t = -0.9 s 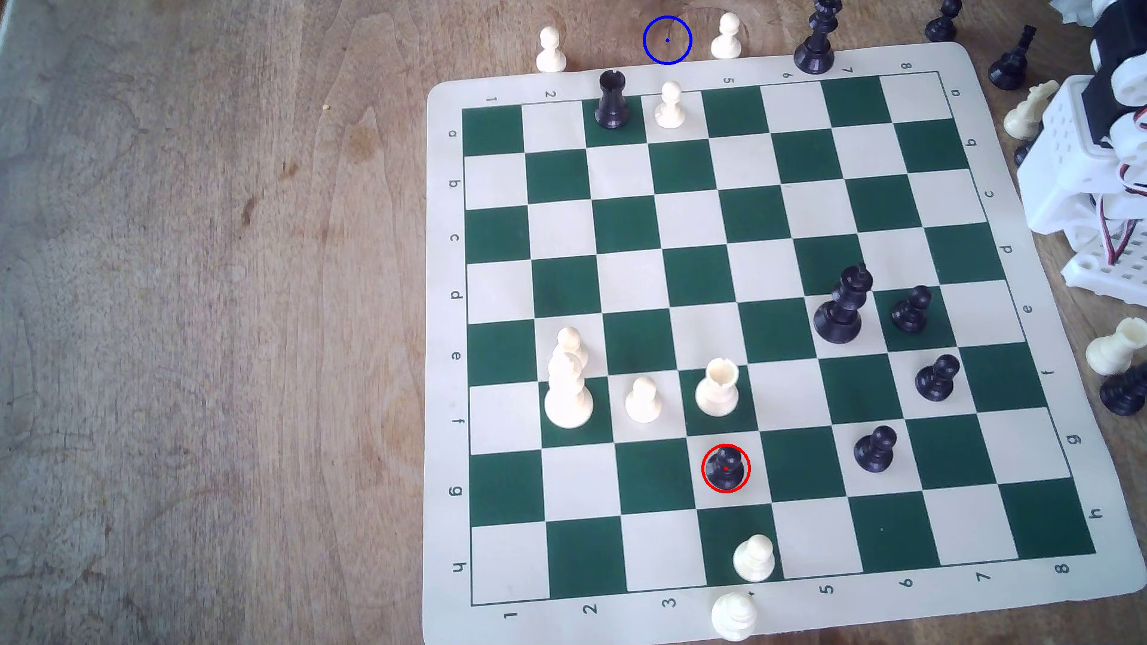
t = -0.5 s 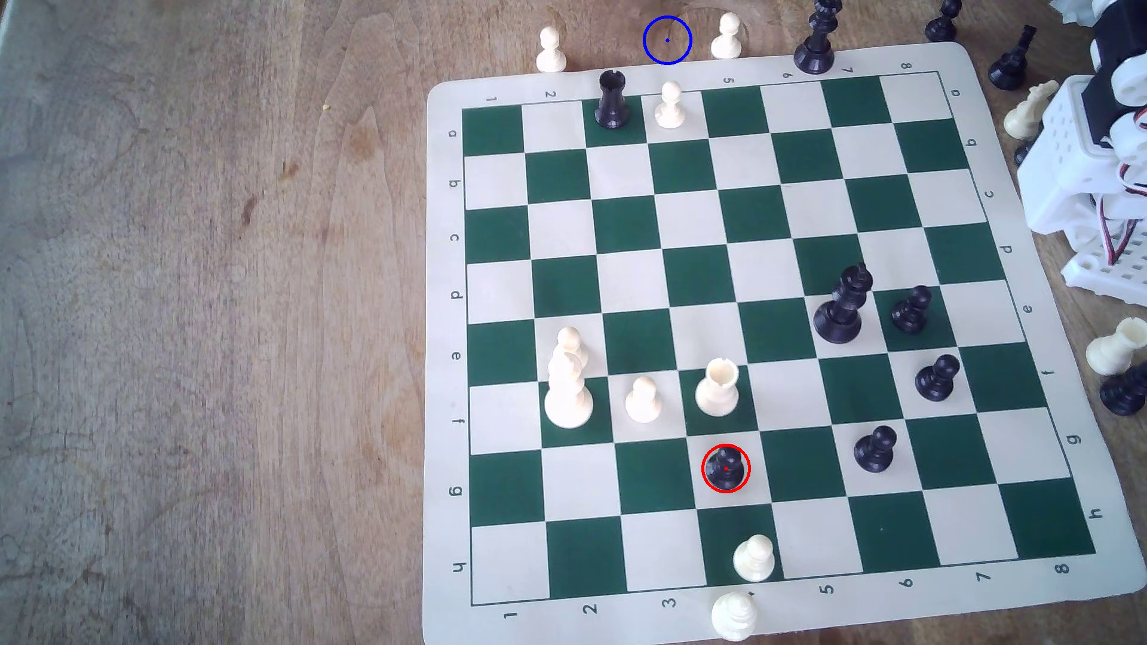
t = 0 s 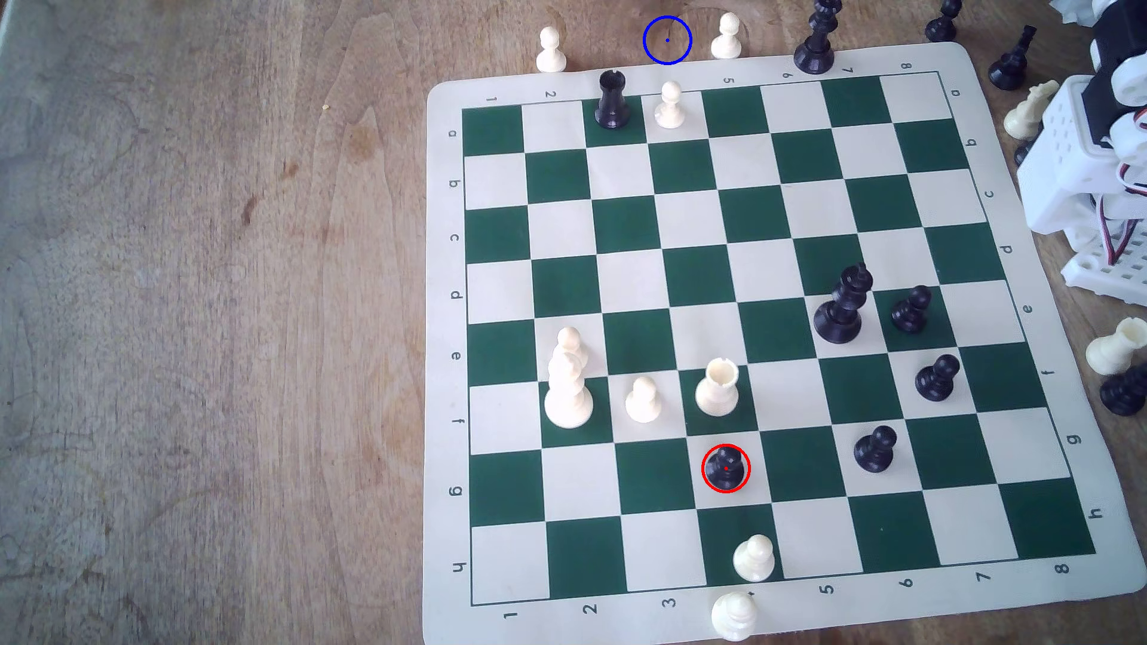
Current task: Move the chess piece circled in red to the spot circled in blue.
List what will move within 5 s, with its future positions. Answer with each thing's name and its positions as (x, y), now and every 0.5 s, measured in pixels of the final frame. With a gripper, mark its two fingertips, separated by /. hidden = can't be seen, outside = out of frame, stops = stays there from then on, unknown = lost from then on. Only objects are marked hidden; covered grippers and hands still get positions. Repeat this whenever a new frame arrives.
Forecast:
gripper: outside outside (901, 193)/(900, 192) (796, 336)/(795, 334) (768, 412)/(755, 396) (758, 447)/(736, 416) (760, 490)/(738, 459) (744, 469)/(724, 440) (738, 468)/(719, 439) stops

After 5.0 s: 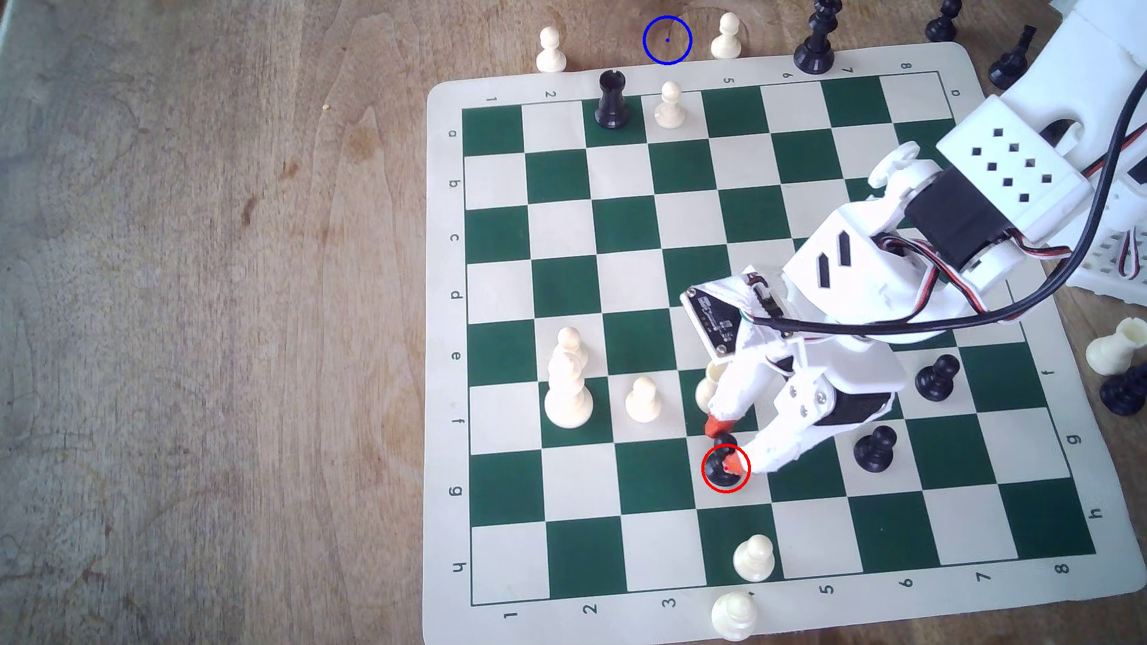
black pawn: (722, 462) (676, 352) (630, 241) (626, 156) (652, 89) (678, 21) (678, 16) (671, 27) (664, 37) hidden (660, 41)
gripper: (730, 464)/(720, 448) (734, 461)/(727, 450) (656, 319)/(652, 308) (633, 13)/(633, 2) outside outside (663, 29)/(667, 22) (657, 32)/(660, 25) (659, 38)/(662, 30) (658, 41)/(671, 13) outside

